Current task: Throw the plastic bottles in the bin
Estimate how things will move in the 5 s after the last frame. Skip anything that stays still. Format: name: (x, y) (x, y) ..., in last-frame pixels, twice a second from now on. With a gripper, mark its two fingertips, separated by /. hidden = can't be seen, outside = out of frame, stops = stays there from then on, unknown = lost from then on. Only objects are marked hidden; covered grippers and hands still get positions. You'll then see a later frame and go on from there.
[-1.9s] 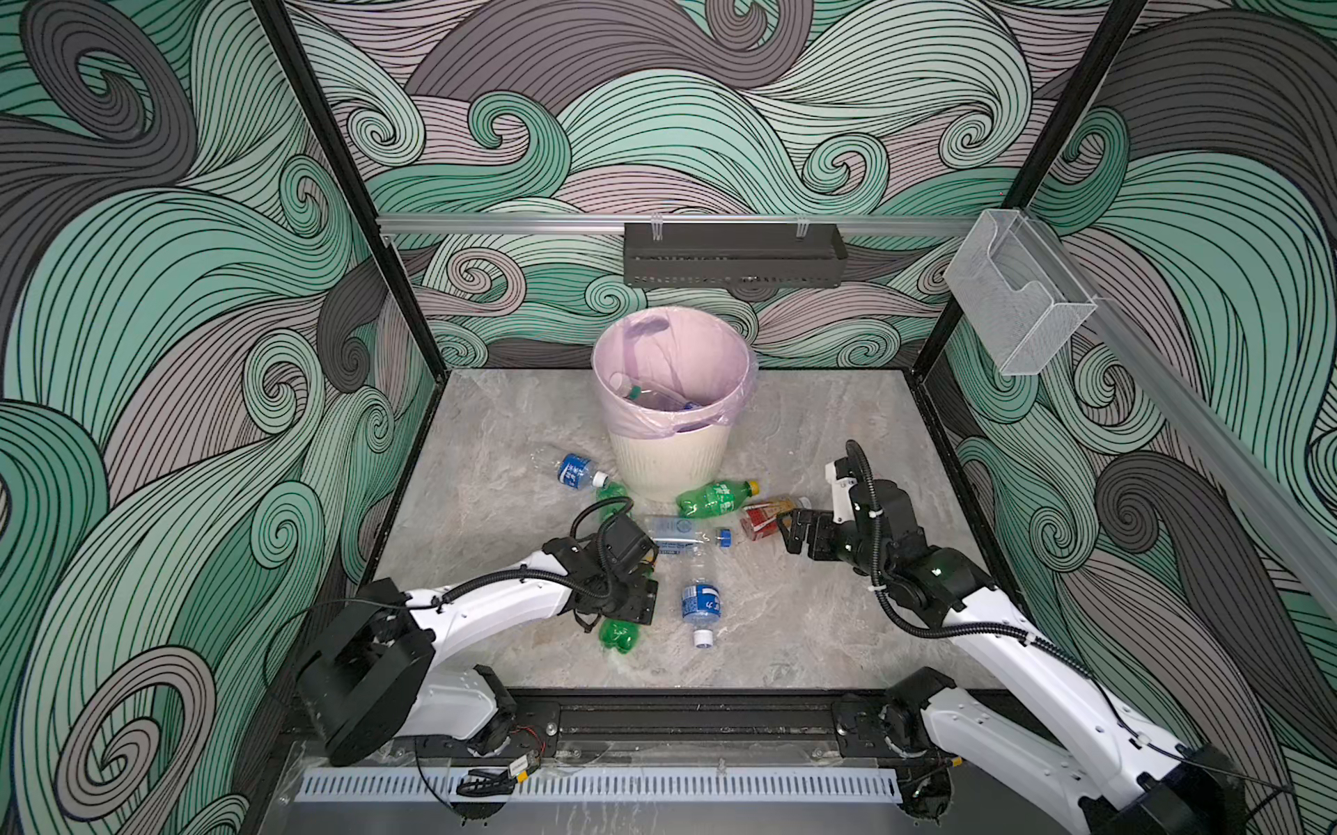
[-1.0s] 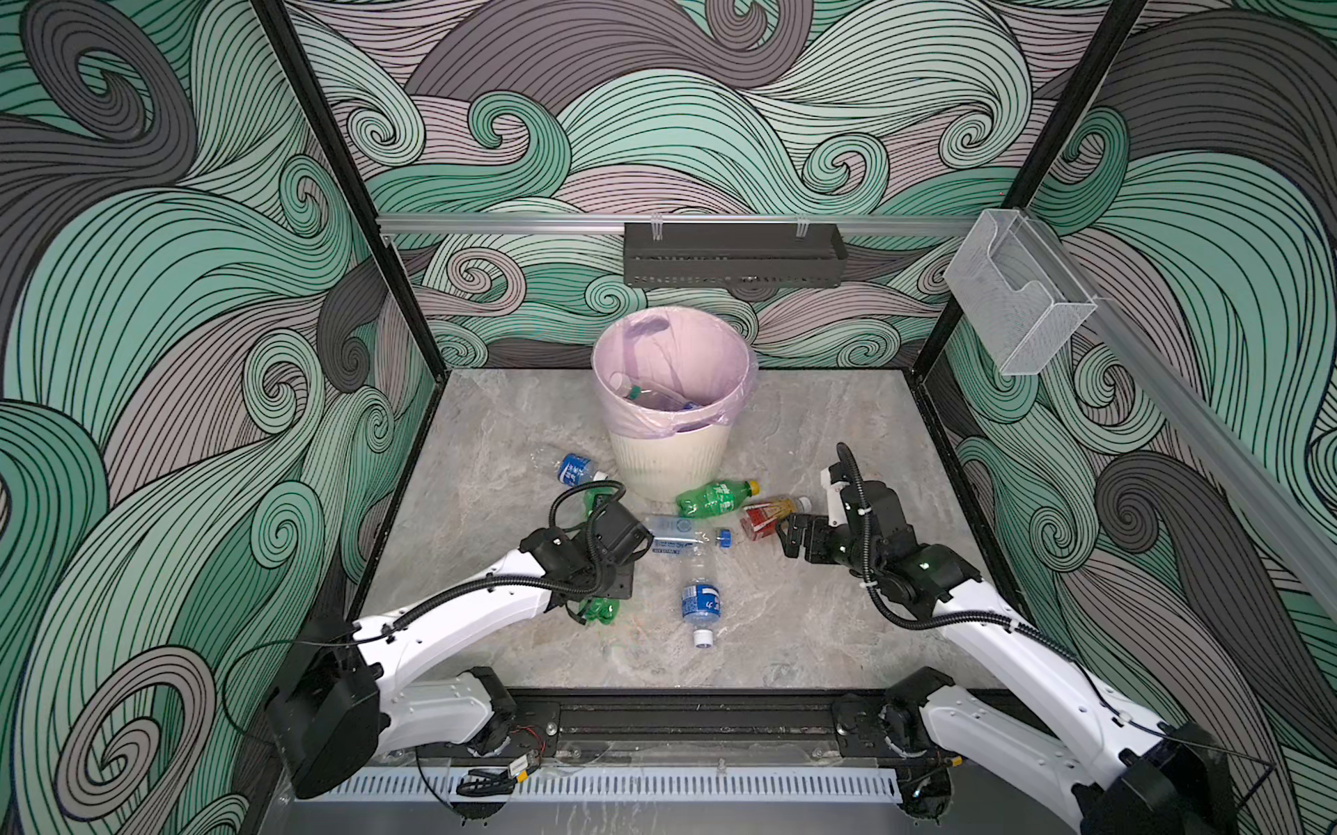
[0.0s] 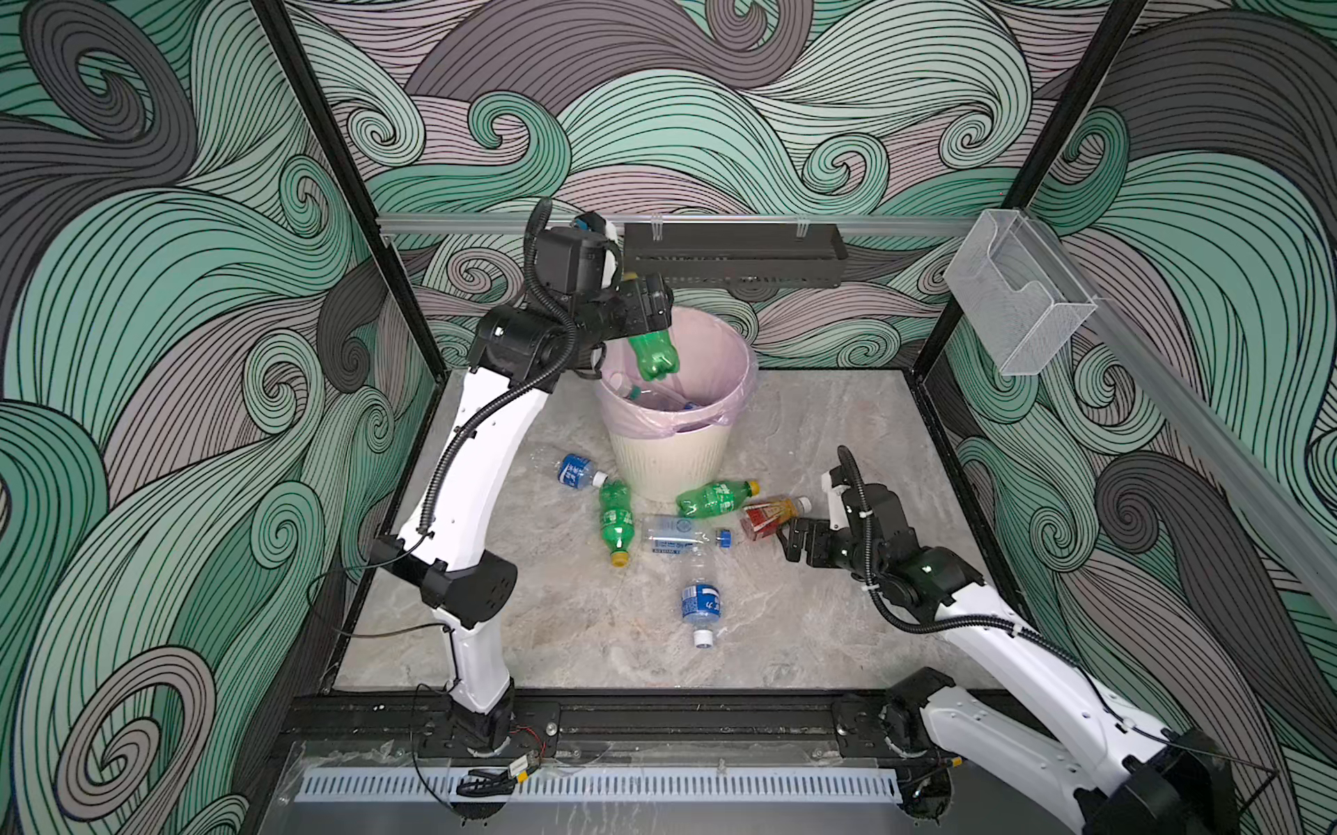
green soda bottle: (650, 334) (681, 409) stops
red-label tea bottle: (773, 516) (773, 516) (773, 516) (773, 514) (783, 514) (783, 513) (790, 511) (799, 511) (755, 320) (695, 364) (683, 376)
robot's left gripper: (616, 305)/(672, 294) (549, 413)/(609, 408) (519, 540)/(577, 534) (513, 546)/(570, 537) (506, 547)/(564, 536) (506, 547)/(564, 536) (505, 547)/(563, 536) (513, 553)/(569, 539) (520, 550)/(576, 536) (535, 554)/(588, 540) (555, 547)/(602, 534)
robot's right gripper: (778, 529)/(827, 533) (776, 536)/(825, 541) (765, 517)/(812, 532) (754, 499)/(794, 516) (759, 508)/(796, 520) (764, 517)/(794, 522) (772, 515)/(800, 520) (785, 518)/(813, 521) (738, 322)/(765, 327) (731, 364)/(772, 366) (776, 484)/(821, 481)

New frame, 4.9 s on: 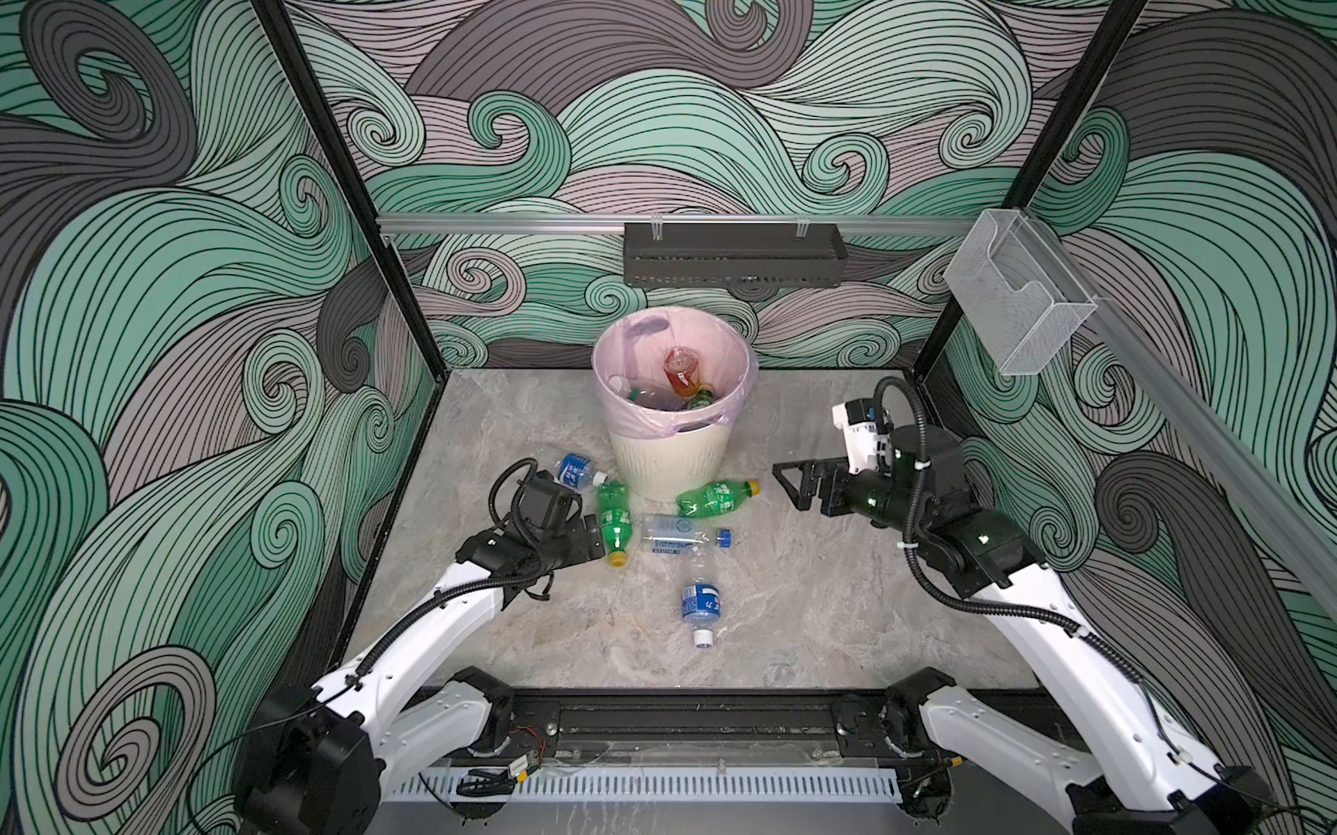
green soda bottle: (616, 520) (616, 520) (612, 520) (604, 525) (576, 533) (565, 458) (665, 382) (683, 388) stops
robot's left gripper: (552, 547)/(600, 534) (583, 523)/(623, 511) (597, 529)/(625, 521) (592, 536)/(619, 528) (561, 541)/(590, 532) (548, 482)/(580, 475) (621, 347)/(668, 335) (573, 408)/(627, 402) (523, 531)/(579, 522) (514, 560)/(568, 544) (513, 560)/(568, 544)
robot's right gripper: (774, 469)/(819, 465) (781, 514)/(826, 517) (779, 513)/(824, 517) (778, 513)/(823, 517) (778, 516)/(825, 525) (777, 519)/(824, 529) (776, 526)/(821, 539) (754, 546)/(796, 552) (715, 588)/(759, 586) (682, 595)/(716, 593) (700, 588)/(731, 584)

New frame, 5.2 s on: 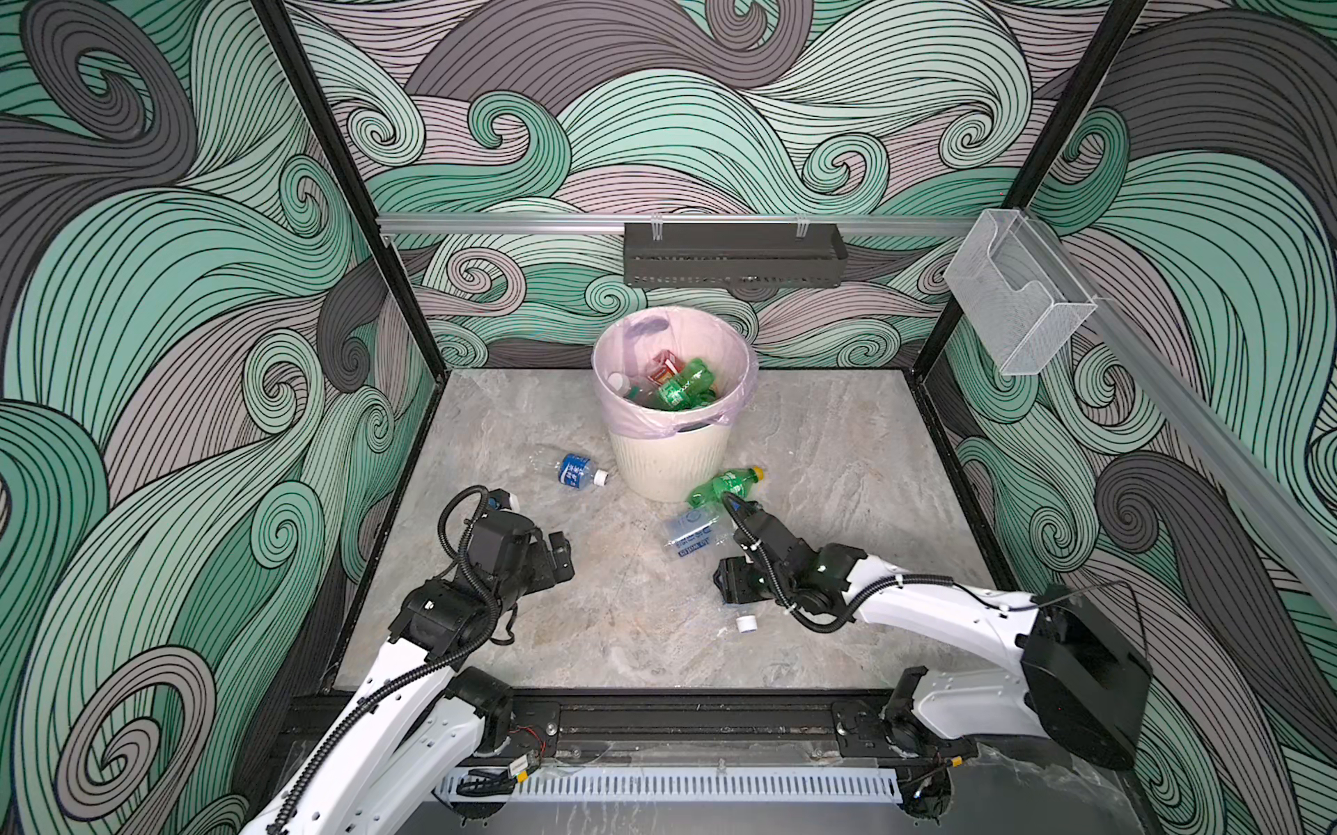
blue-label bottle with white cap: (737, 580) (754, 520) (734, 392) (643, 385) stops
clear bottle with blue cap: (700, 528) (713, 537) (710, 534) (710, 534) (710, 534) (710, 534) (707, 536) (691, 552) (691, 555) (697, 553) (712, 524)
robot's right gripper: (716, 579)/(747, 575) (749, 568)/(778, 565) (713, 375)/(747, 372) (679, 365)/(721, 355) (722, 496)/(753, 468) (713, 544)/(738, 512) (694, 552)/(716, 515) (692, 583)/(707, 546) (680, 574)/(704, 542) (683, 567)/(703, 547) (722, 570)/(744, 553)

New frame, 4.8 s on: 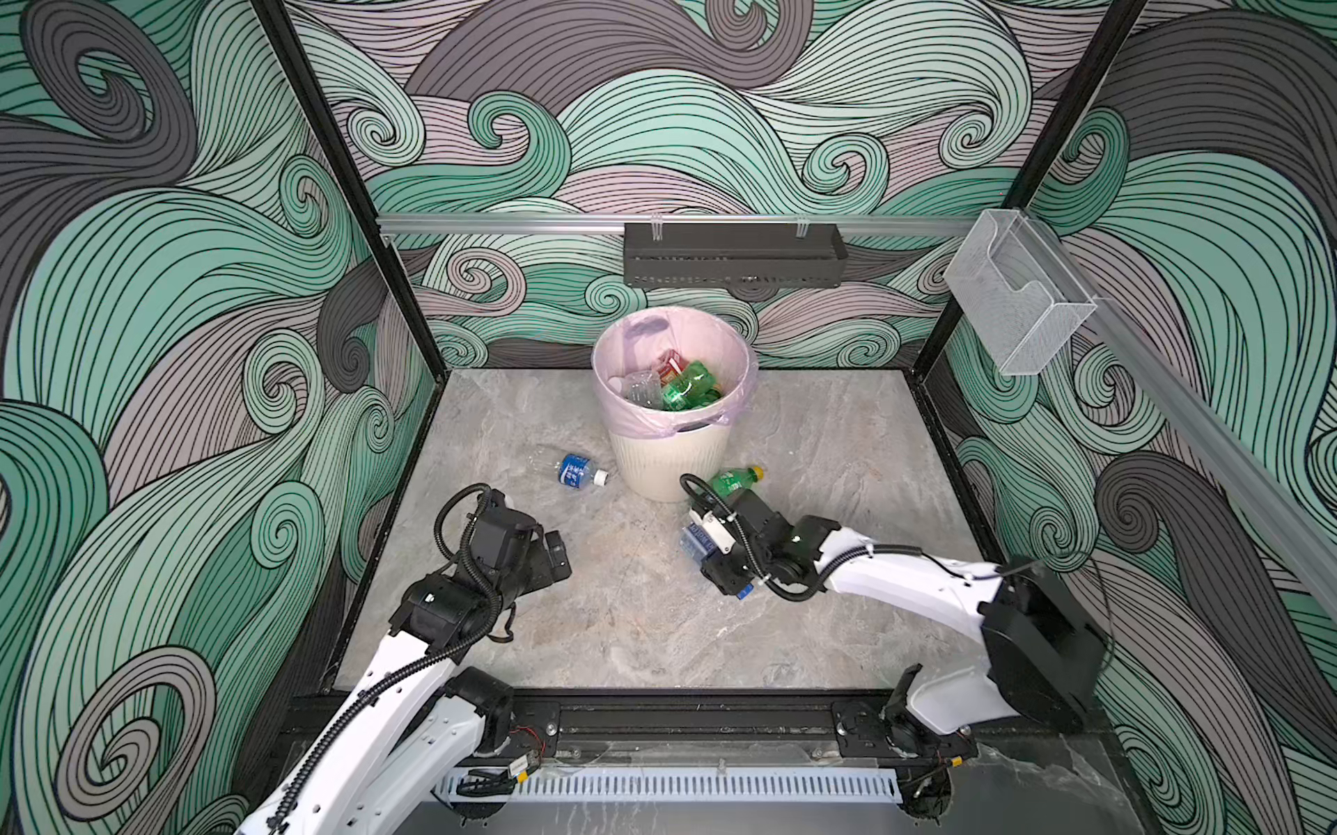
clear bottle with blue cap: (716, 559) (705, 470) (693, 381) (667, 389) (656, 400) stops
blue-label bottle with white cap: (570, 468) (570, 468) (570, 468) (570, 468) (570, 468) (570, 468) (569, 471) (556, 488) (542, 501) (534, 509) (550, 490)
robot's left gripper: (508, 565)/(563, 546) (514, 562)/(568, 542) (515, 561)/(568, 541) (511, 559)/(566, 539) (520, 509)/(568, 482) (538, 495)/(572, 459) (555, 492)/(580, 457) (554, 509)/(574, 482) (543, 506)/(566, 485) (528, 531)/(556, 513) (533, 514)/(562, 502)
robot's right gripper: (704, 572)/(725, 553) (743, 560)/(766, 545) (672, 340)/(720, 327) (725, 415)/(778, 396) (777, 506)/(830, 490) (787, 527)/(839, 513) (785, 532)/(836, 518) (782, 531)/(833, 518) (781, 534)/(831, 522) (778, 540)/(829, 529) (775, 541)/(826, 533)

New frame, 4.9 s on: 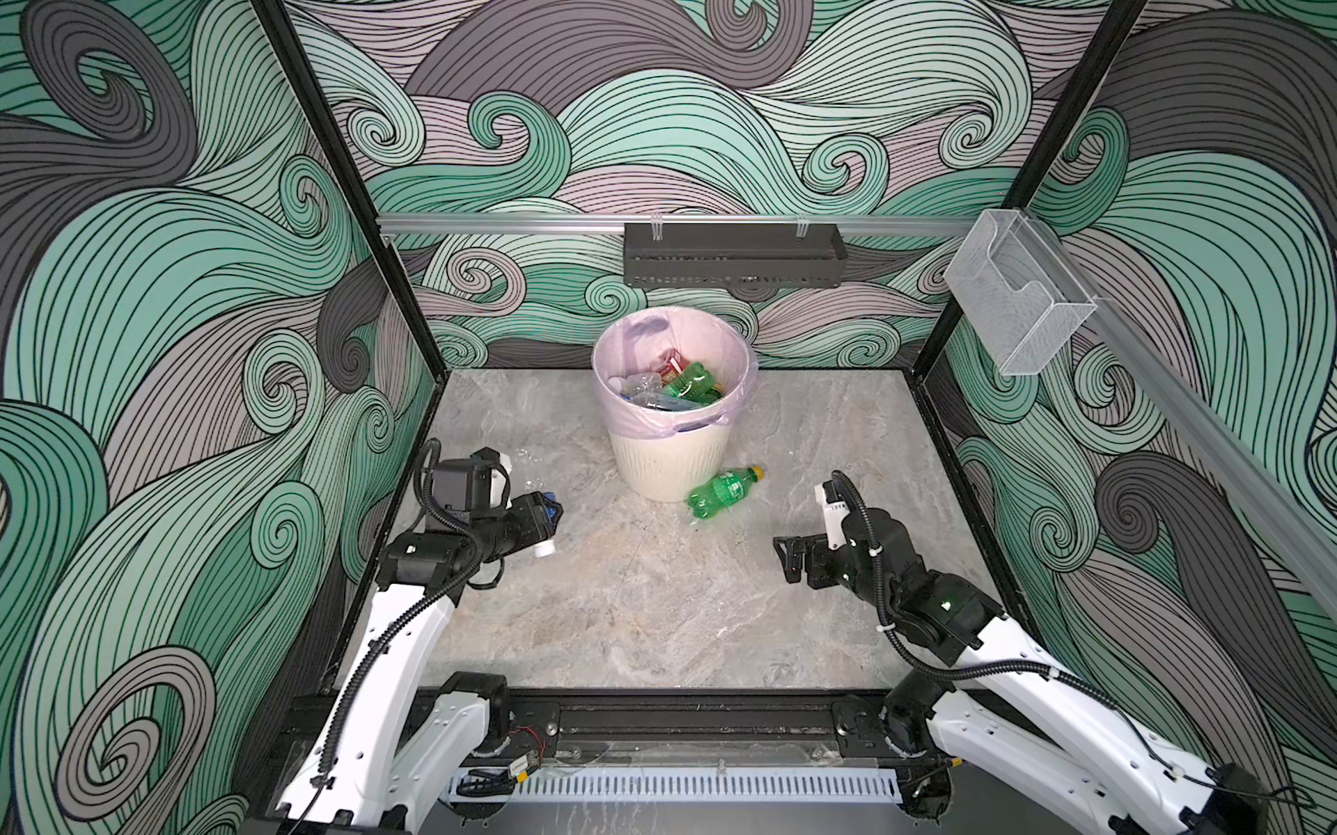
green soda bottle: (725, 491) (725, 491) (725, 491) (725, 491) (726, 492) (732, 495) (750, 507) (762, 515) (768, 517) (774, 519) (788, 512)
blue-label bottle with white cap: (539, 505) (625, 388) (709, 378) stops
robot's left gripper: (531, 523)/(560, 510) (587, 371)/(621, 358) (588, 392)/(630, 380) (519, 487)/(570, 477) (500, 542)/(556, 528) stops
robot's right gripper: (776, 541)/(827, 533) (768, 541)/(819, 532) (757, 533)/(806, 525) (744, 488)/(789, 503) (725, 481)/(760, 499) (728, 478)/(757, 493) (736, 489)/(767, 499) (746, 507)/(778, 514) (750, 514)/(783, 519) (757, 519)/(788, 522) (773, 515)/(801, 518)

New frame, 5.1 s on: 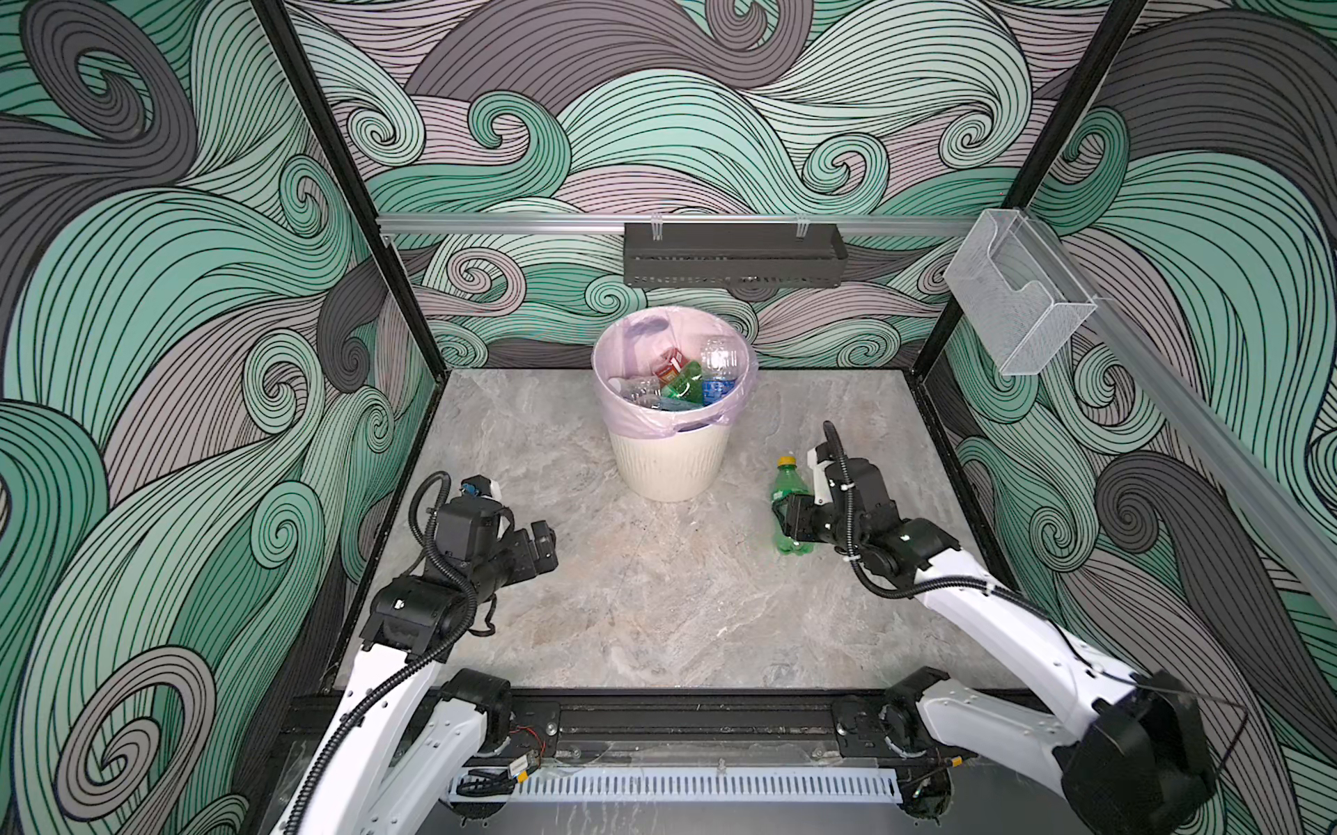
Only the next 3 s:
green soda bottle: (792, 509) (714, 342) (656, 349) stops
robot's left gripper: (498, 551)/(554, 534) (500, 554)/(554, 535) (494, 548)/(548, 526) (466, 519)/(521, 500) (467, 507)/(519, 493) (476, 499)/(526, 490) (472, 488)/(522, 477)
robot's right gripper: (775, 506)/(802, 508) (697, 332)/(731, 334) (707, 366)/(751, 363) (811, 434)/(865, 439) (856, 486)/(910, 499) (843, 479)/(895, 487) (839, 477)/(890, 484)

